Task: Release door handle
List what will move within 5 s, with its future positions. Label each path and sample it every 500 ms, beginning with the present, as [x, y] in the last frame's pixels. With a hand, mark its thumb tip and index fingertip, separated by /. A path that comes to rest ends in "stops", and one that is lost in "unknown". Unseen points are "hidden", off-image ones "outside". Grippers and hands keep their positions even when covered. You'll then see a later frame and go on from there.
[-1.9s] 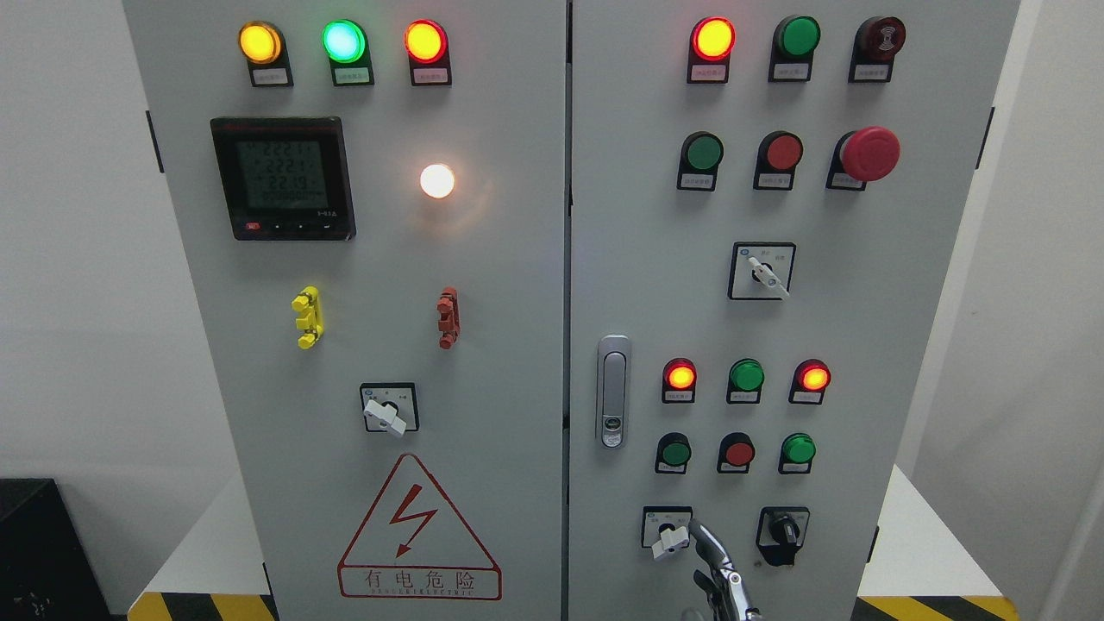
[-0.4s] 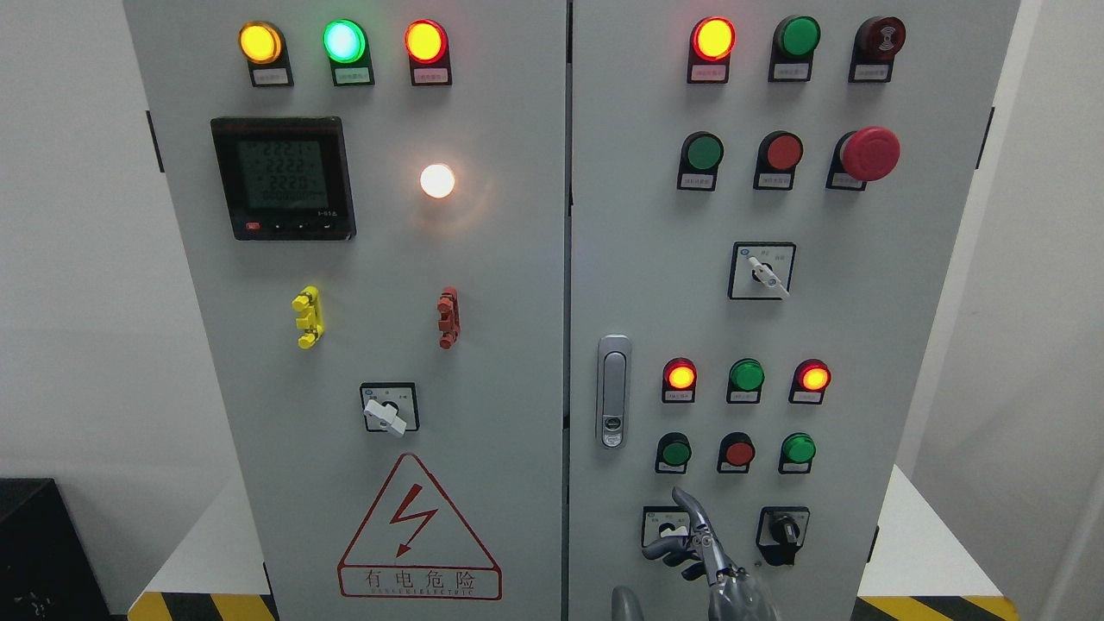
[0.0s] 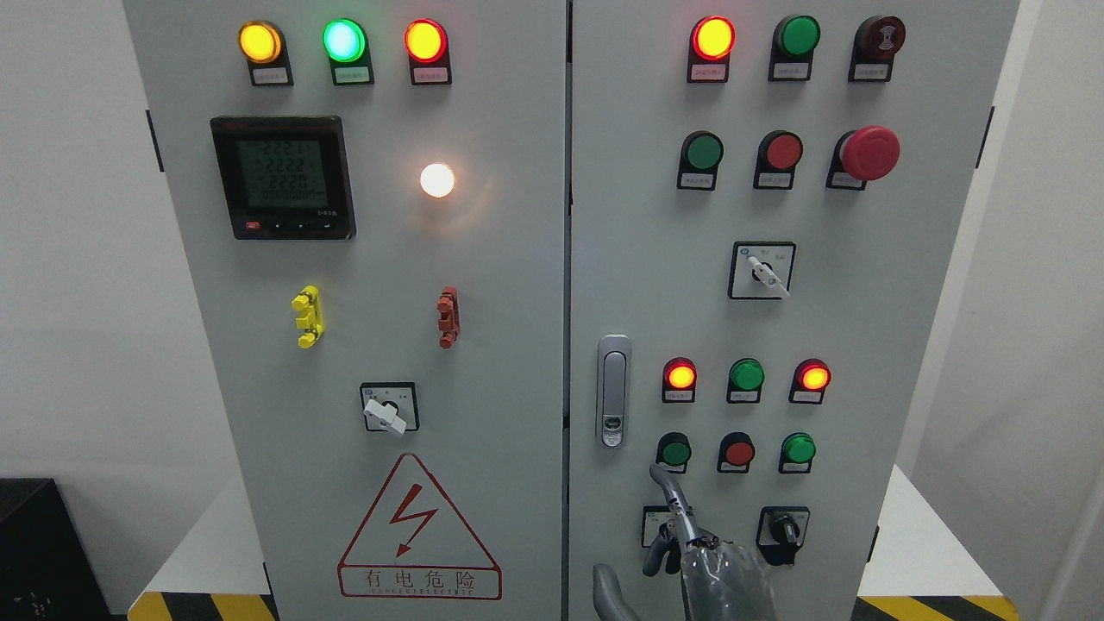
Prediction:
robot hand: [602, 566]/[654, 466] [586, 535]/[628, 436] [585, 521]/[621, 424] [582, 516]/[615, 421] [578, 514]/[609, 421] [576, 514]/[607, 419] [576, 514]/[607, 419] [576, 516]/[607, 419] [578, 523]/[611, 423] stops

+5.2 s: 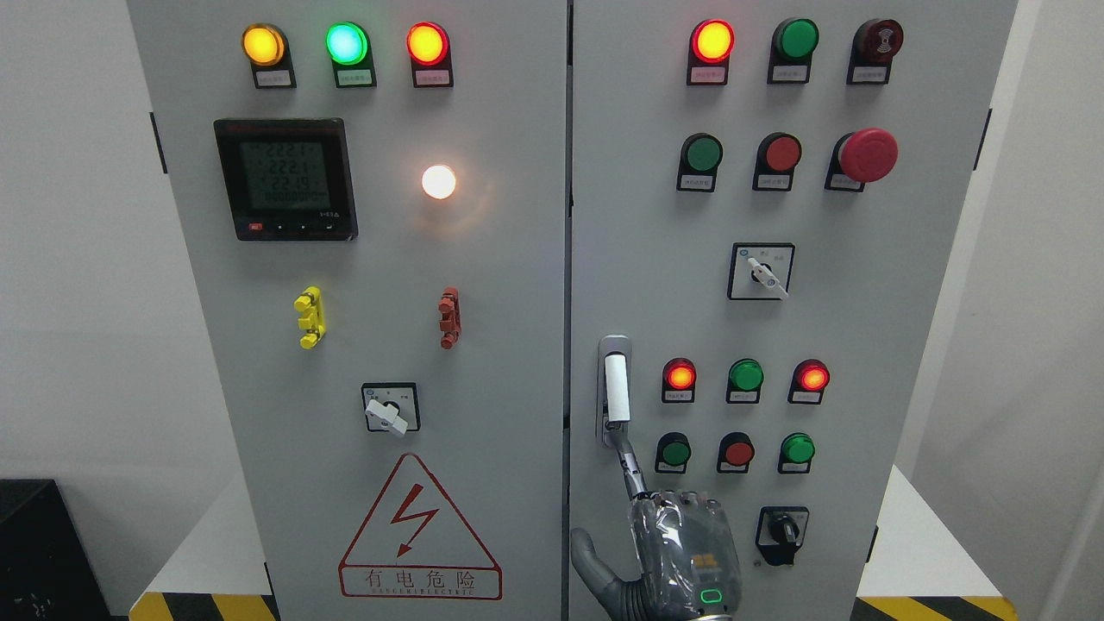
robot hand: [578, 530]/[612, 428] [578, 534]/[612, 432] [578, 535]/[612, 433] [576, 533]/[612, 433] [576, 528]/[611, 433] [577, 518]/[608, 433] [582, 505]/[613, 444] [584, 485]/[623, 457] [582, 463]/[635, 462] [583, 436]/[642, 448] [589, 422]/[648, 434]

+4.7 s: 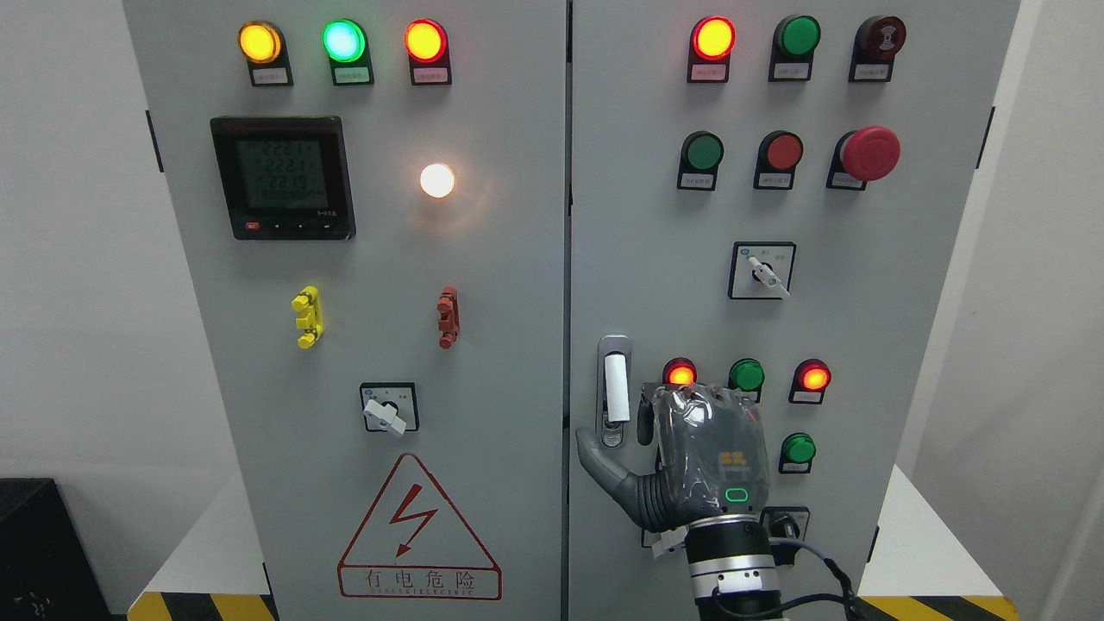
silver door handle: [616, 386] [616, 386] [618, 386] [620, 386] [622, 386] [627, 385] [631, 383] [634, 379] [636, 375] stops
robot hand: [583, 430]/[643, 442] [593, 417]/[650, 430] [599, 416]/[656, 428] [605, 414]/[661, 427] [611, 412]/[668, 426] [619, 411]/[676, 425] [629, 408]/[685, 423] [641, 402]/[695, 418] [649, 397]/[702, 411] stops

